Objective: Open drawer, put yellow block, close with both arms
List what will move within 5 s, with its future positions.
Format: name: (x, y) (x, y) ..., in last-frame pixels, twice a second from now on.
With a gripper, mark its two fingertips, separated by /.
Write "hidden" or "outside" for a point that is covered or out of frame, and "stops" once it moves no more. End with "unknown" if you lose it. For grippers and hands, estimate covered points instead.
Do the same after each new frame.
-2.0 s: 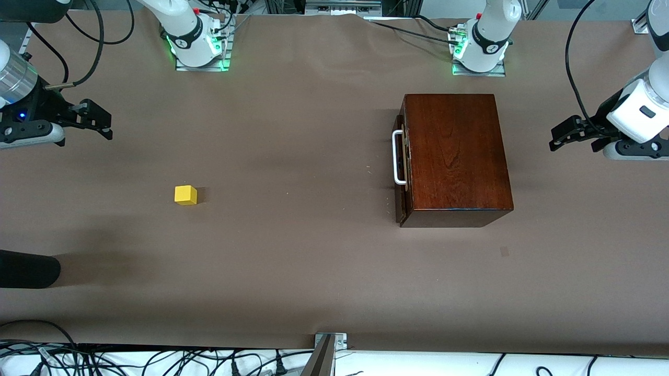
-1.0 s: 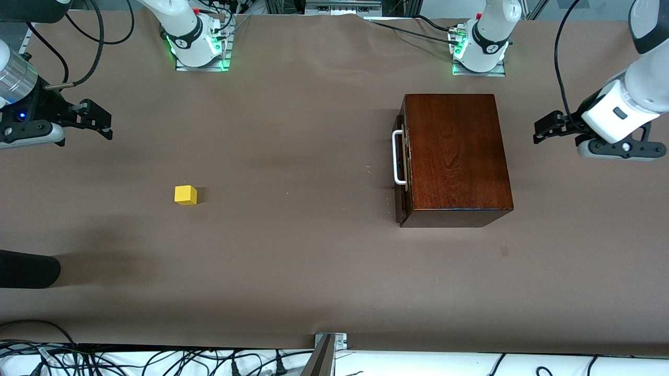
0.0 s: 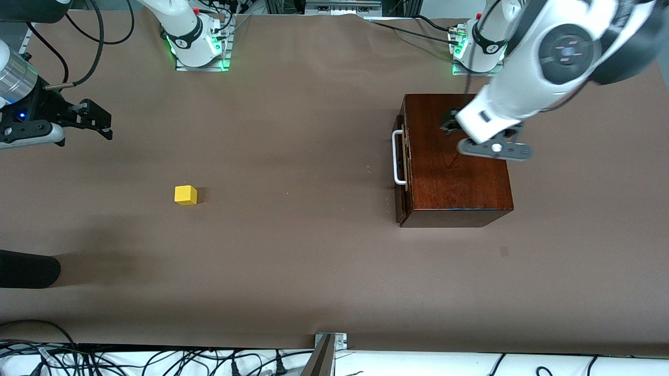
wooden drawer with white handle: (434, 158) (434, 158) (434, 158) (434, 158) (433, 158) (429, 158) (419, 158) (410, 158) (407, 158) stops
robot's left gripper: (447, 128)/(485, 133) (392, 151)/(427, 149) (373, 160)/(403, 156) (373, 157)/(402, 154) (370, 159)/(398, 157) (363, 160)/(391, 158) (349, 162)/(377, 159) (340, 161)/(368, 159) (337, 161)/(365, 159) (338, 158)/(366, 155) (331, 146)/(361, 144)
robot's right gripper: (65, 142)/(109, 137) (65, 142)/(109, 137) (65, 142)/(109, 137) (68, 145)/(111, 140) (68, 152)/(111, 147) (77, 157)/(120, 150) (81, 164)/(123, 157) (111, 175)/(147, 167) (135, 184)/(167, 177) (152, 189)/(181, 184) (158, 195)/(186, 190)

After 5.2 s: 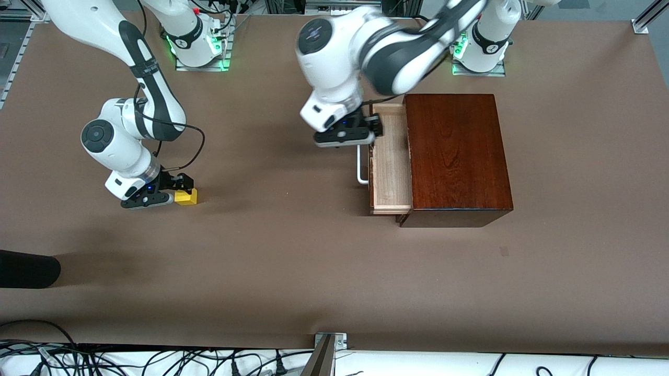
yellow block: (185, 195) (185, 195) (184, 195) (190, 195) (203, 195) (251, 179) (326, 145) (372, 128) (393, 133) (387, 140) (385, 144)
robot's left gripper: (343, 142)/(375, 139) (410, 147)/(450, 142) (515, 150)/(558, 152) (547, 147)/(589, 147) (543, 147)/(585, 147) (550, 147)/(592, 147) (550, 146)/(592, 146) stops
robot's right gripper: (160, 196)/(188, 192) (163, 196)/(191, 192) (169, 195)/(193, 192) (174, 199)/(190, 196) (174, 202)/(191, 195) (238, 185)/(253, 172) (318, 147)/(328, 131) (377, 137)/(382, 121) (388, 143)/(391, 128) (383, 149)/(384, 135) (382, 152)/(382, 138)

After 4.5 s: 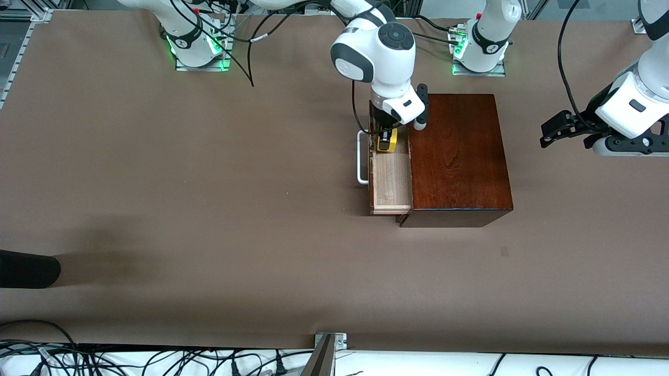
robot's left gripper: (545, 141)/(587, 141) (546, 143)/(588, 143) (546, 143)/(588, 144) (548, 143)/(590, 144) (548, 143)/(590, 144) (544, 139)/(586, 140) (505, 119)/(544, 137) (448, 110)/(473, 138) (378, 101)/(392, 133) (354, 130)/(352, 161) (351, 137)/(348, 166)
robot's right gripper: (383, 149)/(384, 135) (382, 152)/(382, 138) (382, 153)/(382, 139) (379, 159)/(379, 133) (372, 151)/(375, 122) (239, 210)/(267, 176) (133, 206)/(171, 177) (97, 154)/(139, 136) (87, 142)/(129, 133) (65, 145)/(109, 138) (64, 145)/(108, 138)

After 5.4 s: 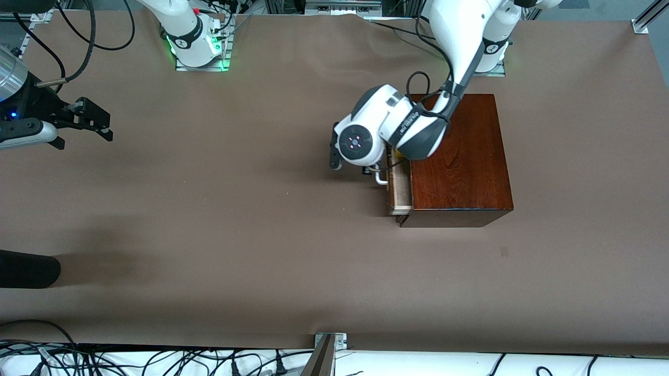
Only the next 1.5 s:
wooden drawer with white handle: (418, 158) (434, 158) stops
robot's left gripper: (374, 137)/(371, 166) (391, 142)/(388, 171) (395, 144)/(393, 175) (439, 157)/(453, 192)

